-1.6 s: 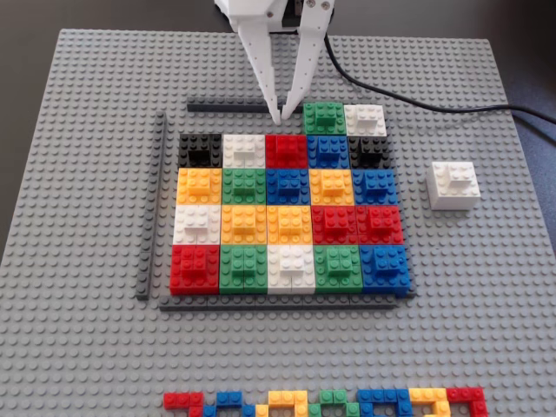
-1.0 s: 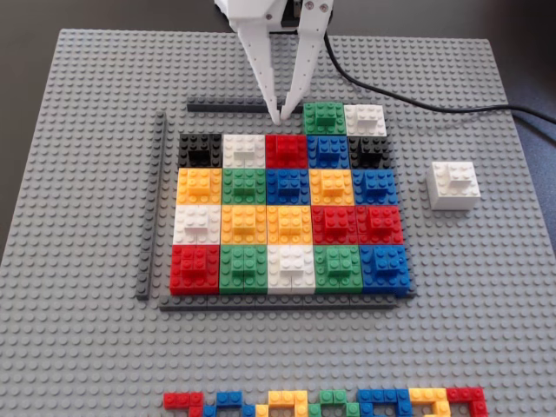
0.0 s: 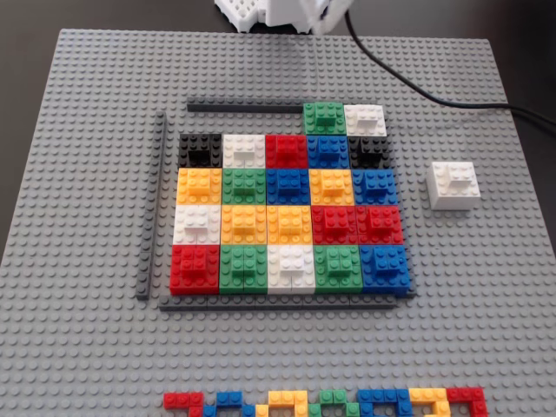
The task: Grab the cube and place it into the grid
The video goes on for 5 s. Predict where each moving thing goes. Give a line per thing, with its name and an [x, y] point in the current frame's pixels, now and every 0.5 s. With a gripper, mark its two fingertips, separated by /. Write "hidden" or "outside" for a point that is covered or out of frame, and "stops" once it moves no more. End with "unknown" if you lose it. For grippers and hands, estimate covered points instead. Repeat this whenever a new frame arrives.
white brick cube: [453, 186] [453, 186] [453, 186] [453, 186] [453, 186] [453, 186] [453, 186] [454, 167] [456, 149] [408, 118] [327, 80]
white robot gripper: [318, 36]/[326, 31] [374, 72]/[395, 69] [430, 108]/[465, 107] [457, 141]/[509, 141] [441, 170]/[517, 169] [440, 176]/[517, 175] [445, 178]/[506, 179] [447, 159]/[495, 159] [449, 140]/[483, 139] [399, 108]/[429, 107] [314, 67]/[345, 67]

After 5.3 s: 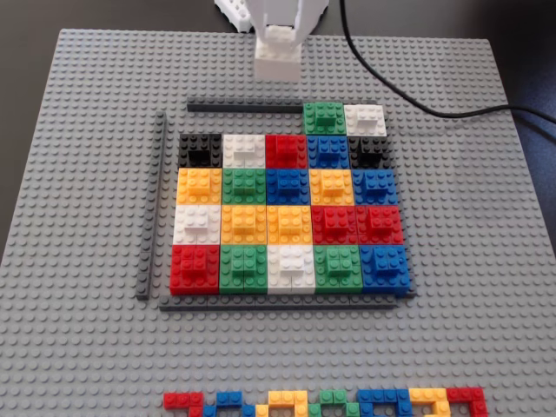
white brick cube: [278, 56] [270, 95] [279, 110] [285, 118] [285, 123] stops
white robot gripper: [263, 42]/[295, 43] [257, 82]/[288, 83] [265, 99]/[295, 98] [272, 107]/[303, 107] [270, 114]/[302, 113] [267, 116]/[306, 117] [266, 118]/[308, 120] [269, 98]/[309, 103] [270, 86]/[309, 92] outside [291, 95]/[298, 91]

